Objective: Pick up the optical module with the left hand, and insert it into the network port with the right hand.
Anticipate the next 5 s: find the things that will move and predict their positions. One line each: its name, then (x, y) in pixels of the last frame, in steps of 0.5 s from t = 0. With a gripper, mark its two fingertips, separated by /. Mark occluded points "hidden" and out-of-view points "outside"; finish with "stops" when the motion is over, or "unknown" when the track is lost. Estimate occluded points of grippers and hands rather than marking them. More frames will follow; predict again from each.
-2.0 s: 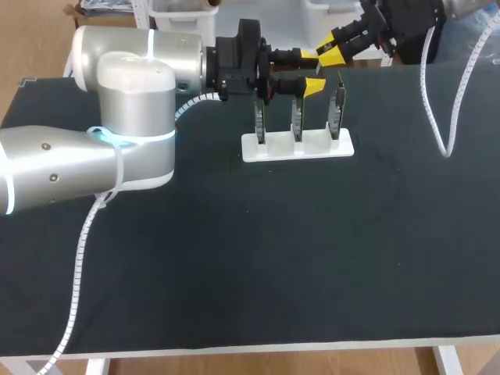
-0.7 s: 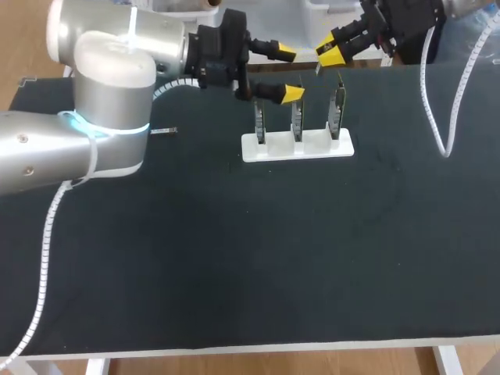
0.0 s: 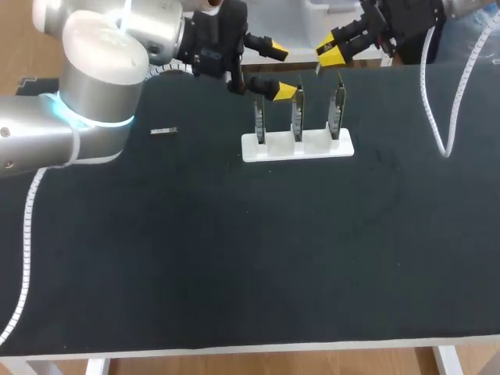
silver optical module: (321, 62) (321, 62) (321, 62) (321, 62) (321, 62) (321, 62) (322, 62) (322, 62) (320, 68) (316, 74) (316, 78)
robot's right gripper: (319, 59)/(317, 54) (319, 59)/(317, 54) (320, 59)/(317, 54) (319, 59)/(317, 54) (319, 59)/(317, 54) (319, 59)/(317, 54) (319, 59)/(317, 54) (320, 59)/(318, 54) (318, 65)/(316, 60) (313, 72)/(311, 67) (314, 80)/(311, 75)

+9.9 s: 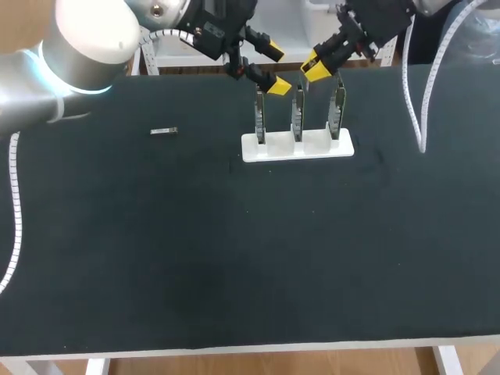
silver optical module: (307, 77) (306, 80) (302, 73) (302, 75) (302, 76) (302, 77) (301, 74) (302, 76) (300, 76) (300, 71) (301, 69)
robot's right gripper: (307, 76)/(304, 72) (306, 79)/(304, 74) (301, 71)/(299, 67) (302, 72)/(300, 68) (301, 75)/(299, 71) (301, 78)/(299, 74) (300, 71)/(298, 67) (300, 75)/(298, 71) (301, 74)/(298, 70) (298, 75)/(295, 71) (301, 64)/(299, 60)

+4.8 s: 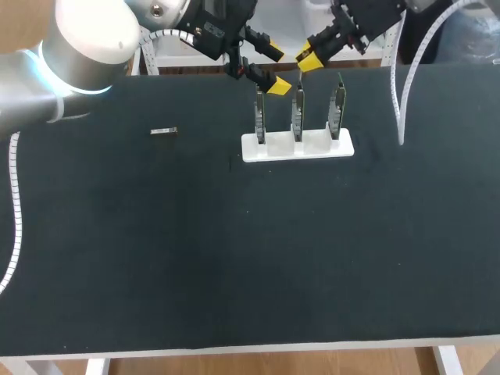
silver optical module: (301, 68) (301, 71) (300, 70) (303, 67) (305, 66) (305, 66) (310, 44) (310, 66) (308, 77) (305, 77) (302, 75)
robot's right gripper: (300, 66)/(297, 62) (300, 69)/(298, 64) (297, 67)/(295, 63) (302, 63)/(299, 59) (303, 64)/(300, 60) (303, 64)/(300, 60) (307, 43)/(304, 38) (309, 65)/(306, 61) (307, 75)/(305, 71) (305, 78)/(303, 74) (299, 72)/(297, 68)

